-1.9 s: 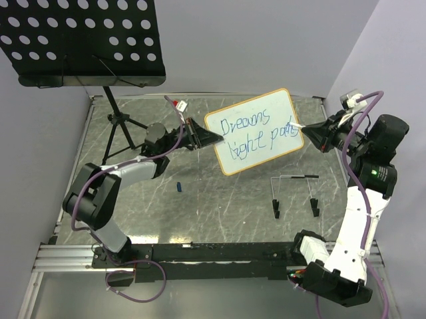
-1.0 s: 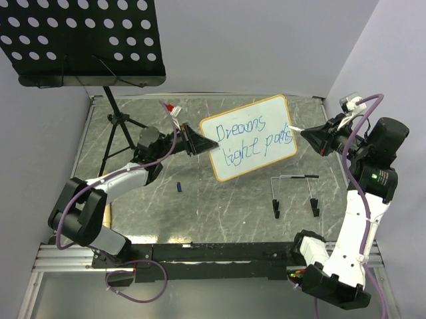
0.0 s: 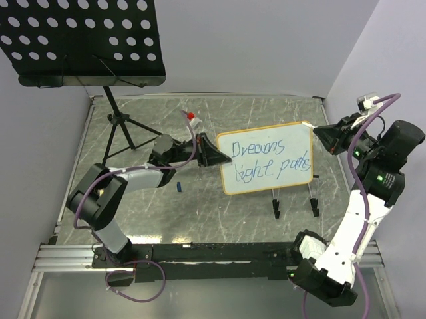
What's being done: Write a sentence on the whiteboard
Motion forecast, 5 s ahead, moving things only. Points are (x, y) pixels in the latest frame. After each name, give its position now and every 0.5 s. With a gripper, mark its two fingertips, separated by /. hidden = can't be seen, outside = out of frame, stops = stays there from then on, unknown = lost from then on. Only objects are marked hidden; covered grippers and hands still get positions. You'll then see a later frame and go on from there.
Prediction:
yellow-framed whiteboard: (266, 158) (290, 168) (298, 173) (297, 173) (297, 173) (296, 174) (295, 177) (294, 177) (295, 177) (298, 178) (300, 182)
white marker pen: (315, 128) (315, 123) (313, 121) (311, 124) (310, 125) (309, 126) (308, 127) (308, 127) (306, 128) (303, 132) (301, 135)
robot's left gripper: (231, 159)/(231, 159) (257, 165)/(257, 165) (268, 172)/(268, 172) (268, 175)/(268, 175) (269, 173)/(269, 173) (268, 175)/(268, 175) (267, 180)/(267, 180) (264, 181)/(264, 181) (264, 180)/(265, 180) (267, 181)/(267, 182) (269, 184)/(270, 184)
robot's right gripper: (316, 128)/(318, 127) (317, 122)/(318, 122) (316, 121)/(318, 120) (313, 124)/(315, 123) (312, 125)/(314, 124) (311, 127)/(313, 126) (311, 127)/(312, 126) (310, 127)/(312, 126) (309, 128)/(311, 127) (307, 130)/(309, 129) (303, 136)/(305, 134)

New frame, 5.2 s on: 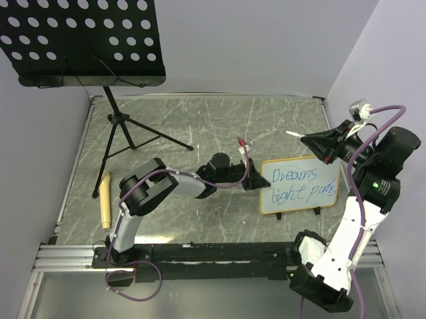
white marker pen: (300, 136) (300, 136) (299, 136) (289, 139) (275, 142) (272, 144) (271, 145) (270, 147) stops
robot's left gripper: (270, 184)/(270, 184) (267, 178)/(272, 184) (252, 172)/(261, 184) (192, 167)/(208, 168) (173, 190)/(184, 187) (176, 187)/(183, 186) (178, 188)/(181, 188) (181, 190)/(183, 190) (188, 186)/(195, 187) (189, 185)/(196, 188) (192, 187)/(195, 188)
robot's right gripper: (303, 136)/(304, 135) (303, 136)/(305, 135) (303, 137)/(305, 136) (291, 140)/(293, 139) (276, 142)/(277, 141) (272, 145)/(273, 144) (272, 146)/(273, 144) (271, 147)/(272, 146) (268, 148)/(269, 147) stops

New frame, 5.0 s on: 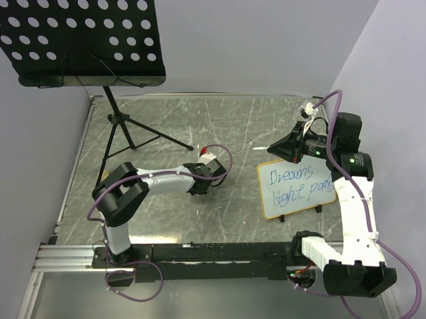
white marker pen: (267, 148) (266, 148) (258, 151) (247, 148) (230, 161) (218, 172) (217, 175) (217, 177) stops
robot's left gripper: (192, 187)/(195, 188) (193, 186)/(193, 186) (194, 190)/(194, 190) (194, 193)/(195, 193) (202, 191)/(202, 191) (204, 191)/(204, 191) stops
robot's right gripper: (268, 148)/(269, 147) (268, 148)/(268, 147) (260, 151)/(260, 149) (249, 148)/(249, 147) (228, 157)/(228, 156) (220, 169)/(221, 168) (220, 174)/(220, 173) stops

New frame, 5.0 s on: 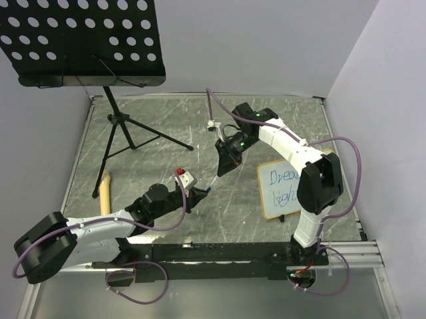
white marker pen: (216, 178) (215, 179) (216, 178) (216, 179) (213, 183) (212, 186) (213, 185) (213, 183) (212, 182) (211, 182) (208, 181)
robot's left gripper: (206, 193)/(206, 193) (206, 193)/(206, 193) (207, 190)/(208, 190) (210, 188)/(210, 189) (209, 177)/(210, 177) (209, 160)/(210, 161) (187, 175)/(202, 187) (195, 185)/(210, 196) (206, 186)/(214, 192) (210, 188)/(211, 189) (206, 185)/(207, 186)
robot's right gripper: (218, 176)/(218, 175) (216, 178)/(217, 177) (215, 180)/(215, 179) (216, 180)/(216, 179) (214, 179)/(214, 178) (213, 187)/(213, 186) (213, 184)/(213, 184) (214, 183)/(214, 182) (213, 181)/(213, 180) (212, 181)/(212, 180) (209, 180)/(209, 179)

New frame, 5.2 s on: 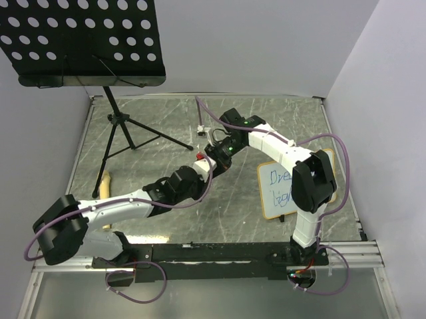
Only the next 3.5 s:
white marker pen: (208, 181) (205, 179) (203, 178) (201, 176) stops
robot's left gripper: (205, 183)/(209, 186) (187, 172)/(205, 182) (198, 188)/(210, 197) (212, 191)/(213, 191) (196, 183)/(197, 184) (193, 181)/(198, 182) (179, 162)/(198, 166) (168, 153)/(184, 157)
robot's right gripper: (208, 180)/(209, 179) (209, 185)/(210, 185) (209, 185)/(209, 185) (209, 185)/(213, 179) (239, 140)/(250, 124) (254, 152)/(267, 135) (265, 150)/(281, 134) (289, 136)/(314, 131)

